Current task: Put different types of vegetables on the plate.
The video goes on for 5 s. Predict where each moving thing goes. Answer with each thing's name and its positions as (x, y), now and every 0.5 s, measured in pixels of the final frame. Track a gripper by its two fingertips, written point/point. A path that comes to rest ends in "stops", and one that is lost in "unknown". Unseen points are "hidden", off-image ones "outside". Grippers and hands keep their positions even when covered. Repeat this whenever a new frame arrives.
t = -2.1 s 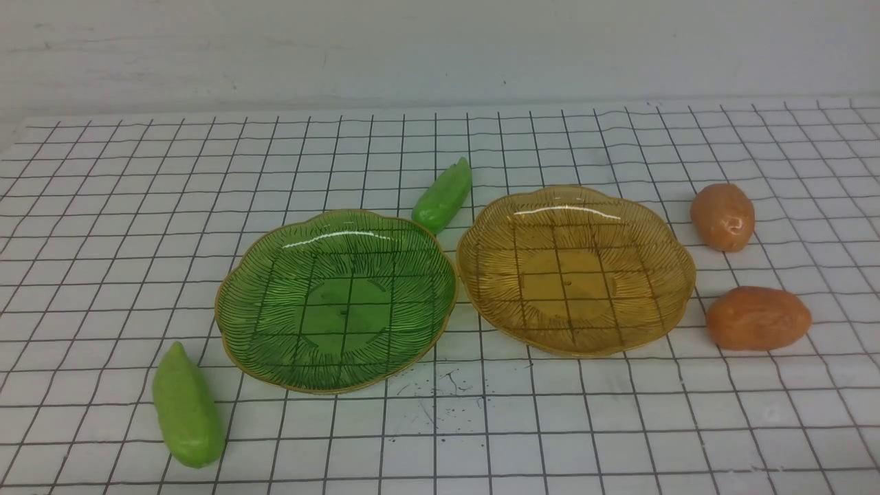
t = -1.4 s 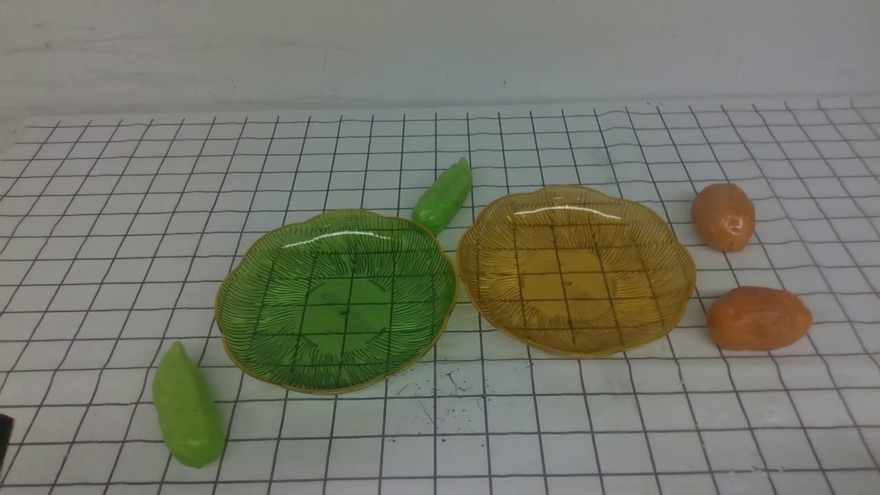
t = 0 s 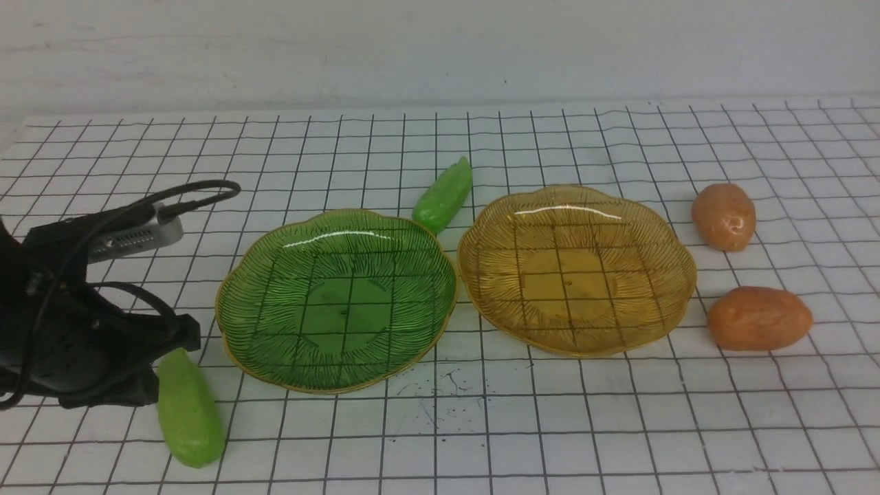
larger green gourd: (187, 407) (187, 407) (158, 381) (225, 295) (305, 268) (322, 288) (323, 296) stops
brown potato: (759, 318) (759, 318) (759, 318) (759, 318) (759, 318) (759, 318) (753, 313) (736, 294) (699, 235) (659, 201) (611, 263)
robot's left gripper: (149, 393)/(150, 392) (140, 396)/(208, 381) (151, 420)/(196, 412) (230, 232)/(273, 227) (293, 282)/(338, 278) (292, 281)/(341, 279) (292, 283)/(342, 281) (296, 284)/(345, 282) (294, 292)/(343, 290) (334, 276)/(377, 271) (383, 256)/(385, 255)
robot's right gripper: outside (839, 378)/(839, 378) (842, 366)/(842, 366) (875, 250)/(875, 250) (799, 242)/(801, 241) (759, 322)/(797, 305) (757, 325)/(782, 277) (758, 350)/(772, 304) (786, 332)/(802, 295) (618, 236)/(653, 220) (584, 255)/(632, 241)

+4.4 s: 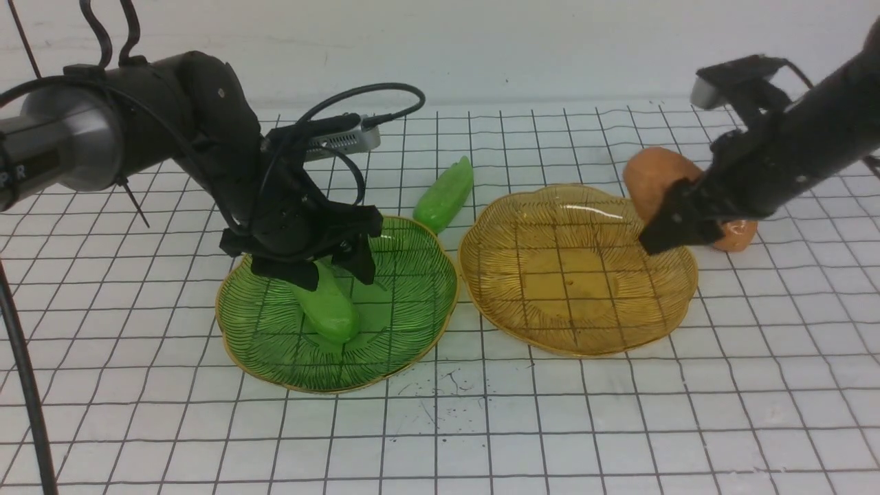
slender green gourd: (444, 195) (444, 195) (444, 195) (444, 195) (448, 180) (459, 144) (399, 134) (368, 238) (378, 296) (379, 306) (377, 309)
brown potato: (668, 188) (620, 250) (558, 285) stops
brown potato: (723, 216) (723, 216) (723, 216) (723, 216) (723, 216) (723, 216) (723, 216) (723, 216) (723, 216) (730, 211) (738, 204)
robot's left gripper: (323, 281)/(370, 276) (374, 262)/(382, 262) (416, 142)/(416, 142) (425, 132)/(448, 135) (439, 192)/(472, 201) (448, 161)/(476, 171) (382, 103)/(418, 113) (349, 249)/(385, 258) (351, 276)/(411, 286) stops
robot's right gripper: (650, 244)/(684, 227) (586, 253)/(629, 240) (591, 230)/(637, 218) (665, 67)/(695, 60) (668, 68)/(696, 62) (668, 68)/(696, 62) (694, 65)/(724, 59) (748, 32)/(785, 23) (826, 98)/outside (738, 179)/(811, 186) (702, 200)/(764, 210)

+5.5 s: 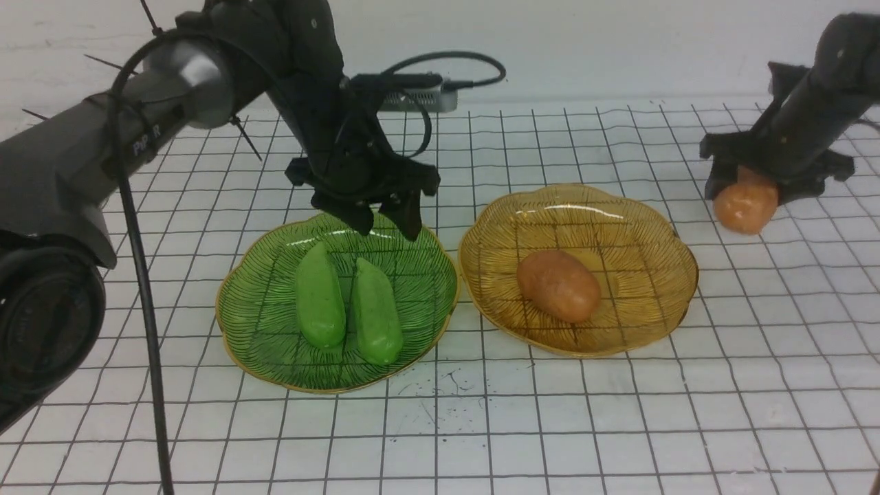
brown potato: (747, 198) (678, 206) (636, 228) (623, 244) stops
robot's left gripper: (374, 229)/(413, 234) (382, 128)/(382, 128) (302, 157)/(302, 157) (234, 228)/(234, 228) (111, 331)/(111, 331) (101, 268)/(101, 268) (5, 400)/(5, 400) outside outside (39, 470)/(39, 470) outside
robot's right gripper: (712, 193)/(762, 201) (633, 163)/(684, 163) (604, 226)/(664, 222) (626, 86)/(673, 86) outside outside outside outside outside outside outside

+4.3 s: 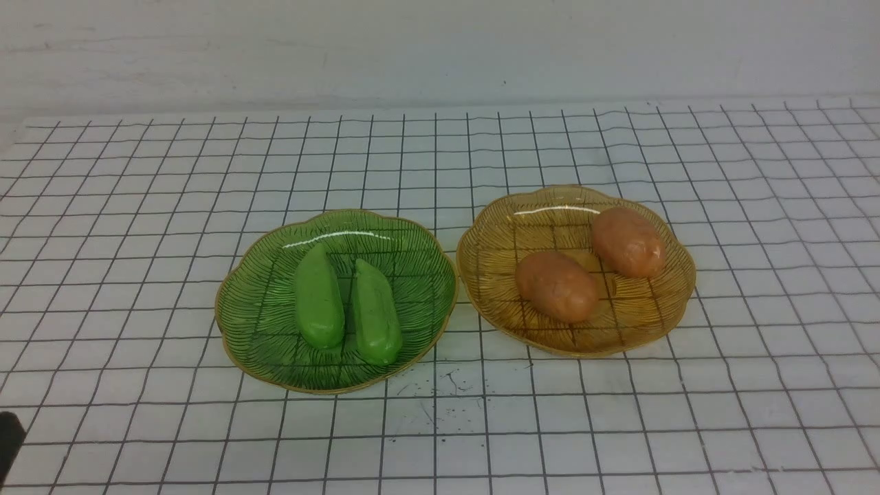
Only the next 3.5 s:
robot's left gripper: (10, 429)/(10, 429) outside outside stops

